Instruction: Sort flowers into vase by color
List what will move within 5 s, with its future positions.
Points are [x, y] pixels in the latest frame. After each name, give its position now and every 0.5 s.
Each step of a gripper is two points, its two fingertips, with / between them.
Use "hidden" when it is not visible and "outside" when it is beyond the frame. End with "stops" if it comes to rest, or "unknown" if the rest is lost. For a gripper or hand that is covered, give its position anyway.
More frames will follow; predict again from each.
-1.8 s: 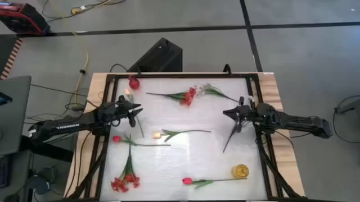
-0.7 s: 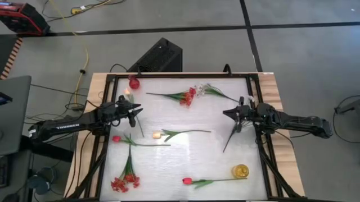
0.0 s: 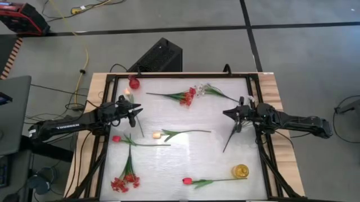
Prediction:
red flower bunch: [177, 96] [177, 96] [177, 96] [177, 96] [177, 96] [177, 96] [177, 96] [177, 94] [179, 84] [163, 61] [132, 46]
robot's left gripper: [141, 105]/[143, 109] [141, 105]/[143, 109] [143, 106]/[144, 109] [146, 109]/[146, 113] [161, 97]/[162, 101] [165, 93]/[165, 96] [165, 92]/[165, 95] [164, 94]/[164, 95] [166, 90]/[166, 90] [158, 72]/[158, 72] [135, 60]/[135, 60]
robot's right gripper: [222, 113]/[223, 112] [222, 113]/[223, 112] [222, 113]/[223, 112] [224, 108]/[224, 107] [220, 119]/[220, 117] [219, 120]/[219, 118] [205, 131]/[205, 123] [198, 136]/[197, 129] [200, 136]/[199, 130] [200, 138]/[199, 132] [199, 135]/[198, 129]

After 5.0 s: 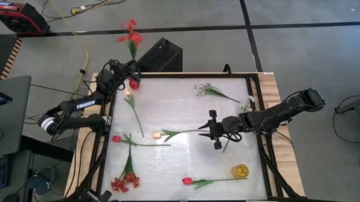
red flower bunch: [132, 46] [127, 48] [126, 50] [128, 51] [130, 52] [135, 60] [140, 66] stops
robot's left gripper: [135, 60]/[135, 60] [132, 62]/[132, 62] [128, 63]/[128, 63] [131, 63]/[131, 63] [133, 65]/[133, 65] [132, 69]/[135, 70] [132, 75]/[135, 77] [135, 86]/[137, 88] [142, 106]/[143, 109] [143, 137]/[141, 141] [140, 154]/[137, 158]
robot's right gripper: [199, 135]/[198, 129] [199, 135]/[198, 130] [199, 135]/[198, 130] [198, 137]/[197, 131] [199, 141]/[198, 135] [199, 141]/[198, 136] [199, 141]/[198, 136] [199, 141]/[198, 136] [199, 141]/[198, 136] [199, 142]/[198, 137] [199, 149]/[197, 143]

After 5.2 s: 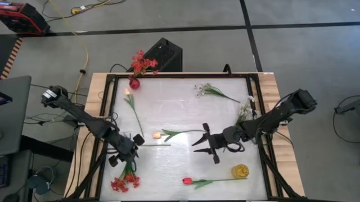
red flower bunch: [127, 171] [127, 171] [128, 171] [130, 146] [131, 121] [133, 97] [128, 75] [122, 54] [118, 45] stops
robot's left gripper: [138, 158]/[134, 161] [132, 157]/[128, 159] [130, 156]/[128, 157] [135, 168]/[135, 168] [154, 138]/[154, 138] [144, 92]/[144, 92] [125, 62]/[125, 62] [121, 53]/[121, 53] stops
robot's right gripper: [194, 151]/[192, 146] [187, 162]/[186, 156] [184, 167]/[183, 161] [185, 168]/[183, 162] [185, 168]/[184, 162] [186, 168]/[184, 162] [186, 162]/[184, 156] [186, 157]/[185, 152] stops

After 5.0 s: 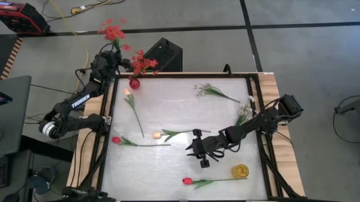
red flower bunch: [117, 43] [120, 47] [124, 49] [127, 53] [130, 58] [133, 61] stops
robot's left gripper: [120, 51]/[120, 51] [124, 55]/[124, 55] [127, 59]/[127, 59] [128, 61]/[129, 61] [127, 62]/[131, 64] [127, 70]/[131, 73] [138, 86]/[140, 90] [147, 114]/[145, 119] [145, 136]/[140, 140] [151, 148]/[147, 153] [157, 149]/[153, 154]
robot's right gripper: [187, 155]/[186, 150] [187, 155]/[186, 150] [187, 155]/[186, 150] [187, 155]/[186, 150] [187, 155]/[186, 150] [187, 155]/[186, 150] [187, 155]/[186, 150] [187, 155]/[186, 150] [186, 155]/[186, 150] [189, 160]/[188, 155] [203, 181]/[203, 176]

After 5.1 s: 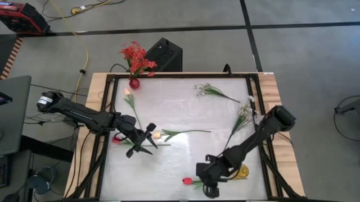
red tulip: [209, 181] [209, 181] [210, 182] [211, 182] [211, 182] [211, 182] [206, 182] [197, 181] [187, 164] [183, 141] [173, 124]
robot's left gripper: [157, 149]/[153, 154] [156, 153]/[152, 158] [155, 155]/[151, 160] [155, 155]/[151, 160] [156, 155]/[151, 160] [155, 155]/[151, 160] [155, 155]/[151, 160] [156, 154]/[152, 159] [163, 138]/[160, 144] [165, 130]/[162, 137] [166, 117]/[164, 124]
robot's right gripper: [205, 185]/[205, 179] [214, 184]/[214, 179] [220, 185]/[221, 180] [219, 184]/[220, 183] [217, 186]/[217, 184] [220, 183]/[220, 177] [220, 185]/[221, 184] [205, 185]/[205, 185] [183, 164]/[183, 164] [176, 143]/[176, 143] [170, 121]/[170, 121]

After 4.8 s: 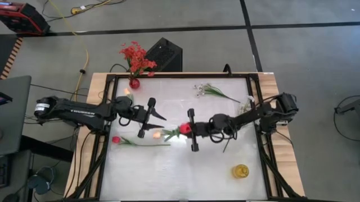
red tulip: [175, 131] [170, 113] [165, 104] [167, 108] [154, 95] [121, 58] [116, 54] [123, 53] [119, 54] [123, 57] [126, 59]
robot's left gripper: [166, 121]/[164, 127] [166, 112]/[165, 118] [166, 109]/[165, 115] [165, 112]/[165, 113] [156, 99]/[156, 99] [129, 69]/[129, 69] [123, 64]/[123, 64] [126, 62]/[126, 62] [126, 60]/[126, 60] [128, 65]/[128, 65] [131, 66]/[131, 66]
robot's right gripper: [173, 131]/[173, 131] [167, 114]/[167, 114] [163, 107]/[163, 107] [162, 111]/[162, 109] [166, 118]/[166, 107] [172, 128]/[172, 118] stops

